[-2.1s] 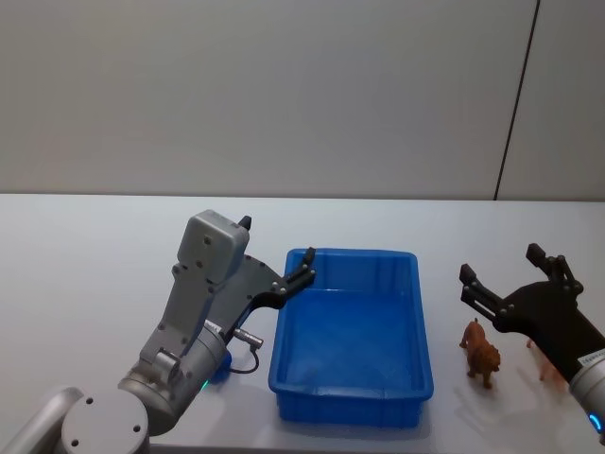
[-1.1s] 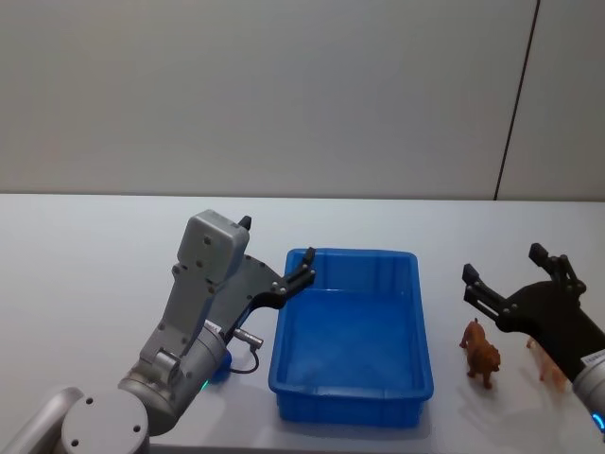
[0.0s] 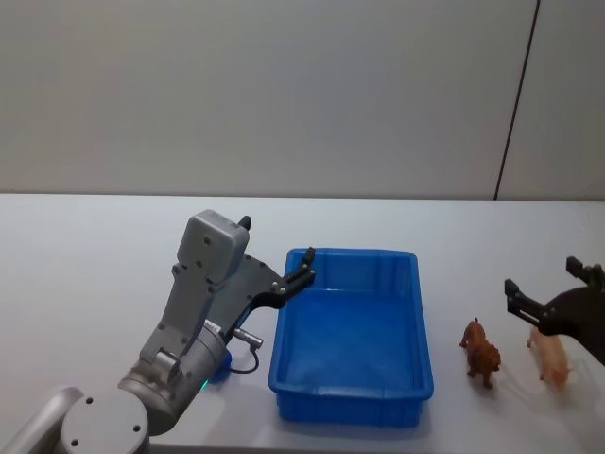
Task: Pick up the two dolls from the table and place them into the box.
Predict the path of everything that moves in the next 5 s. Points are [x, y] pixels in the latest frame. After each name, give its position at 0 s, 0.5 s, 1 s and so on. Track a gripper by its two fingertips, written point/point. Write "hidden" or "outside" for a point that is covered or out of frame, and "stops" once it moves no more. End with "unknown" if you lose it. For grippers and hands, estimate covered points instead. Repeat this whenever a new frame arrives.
pink toy pig: [548, 353] [548, 353] [548, 353] [550, 353] [556, 350] [562, 328] [552, 282] [499, 256] [422, 276] [364, 348] [343, 345]
robot's right gripper: [506, 288]/[563, 266] [510, 319]/[565, 295] [517, 347]/[570, 322] [517, 366]/[566, 342] [527, 369]/[554, 357] [534, 345]/[553, 337] [526, 289]/[546, 282] [469, 263]/[487, 253] [388, 288]/[405, 275] [344, 318]/[372, 291] [346, 306]/[390, 267]

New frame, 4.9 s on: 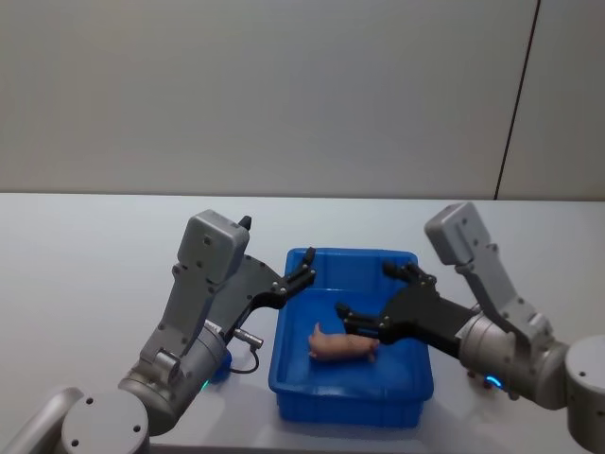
brown toy lion: [480, 352] [480, 352] [480, 352] [480, 352] [480, 352] [481, 351] [482, 341] [479, 299] [451, 261] [407, 289] [379, 339]
robot's right gripper: [340, 311]/[383, 271] [383, 301]/[430, 264] [427, 318]/[475, 282] [451, 337]/[499, 302] [457, 357]/[503, 323] [462, 370]/[501, 341] [476, 362]/[495, 348] [475, 324]/[495, 310] [445, 272]/[466, 257] [403, 279]/[422, 262] [385, 303]/[419, 272]

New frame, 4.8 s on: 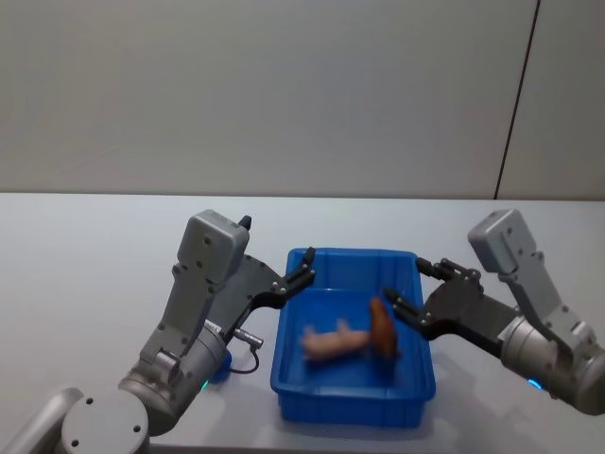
brown toy lion: [382, 331] [375, 352] stops
robot's left gripper: [244, 219]/[305, 249] [244, 219]/[305, 249] [244, 219]/[305, 249] [239, 227]/[299, 259] [210, 266]/[269, 299] [190, 304]/[246, 338] [179, 310]/[232, 339] [181, 318]/[231, 346] [184, 328]/[232, 356] [184, 333]/[230, 361] [198, 335]/[228, 355]
robot's right gripper: [389, 295]/[415, 271] [392, 303]/[435, 263] [421, 296]/[466, 257] [434, 296]/[478, 257] [437, 295]/[481, 257] stops

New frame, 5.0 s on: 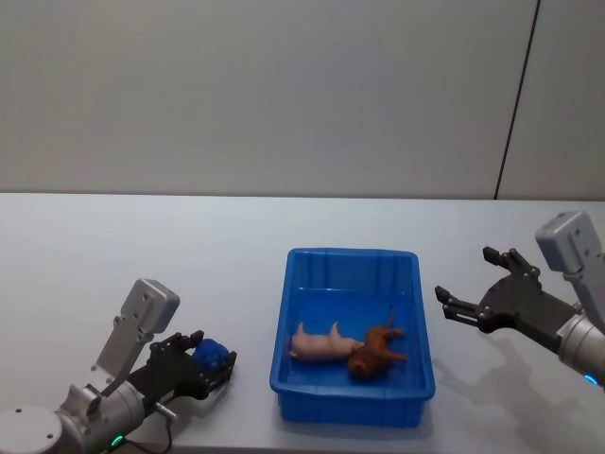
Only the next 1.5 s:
round blue toy: [211, 359] [214, 354] [260, 314] [307, 274]
robot's left gripper: [198, 335]/[228, 355] [204, 330]/[227, 345] [228, 285]/[246, 299] [294, 245]/[308, 258]

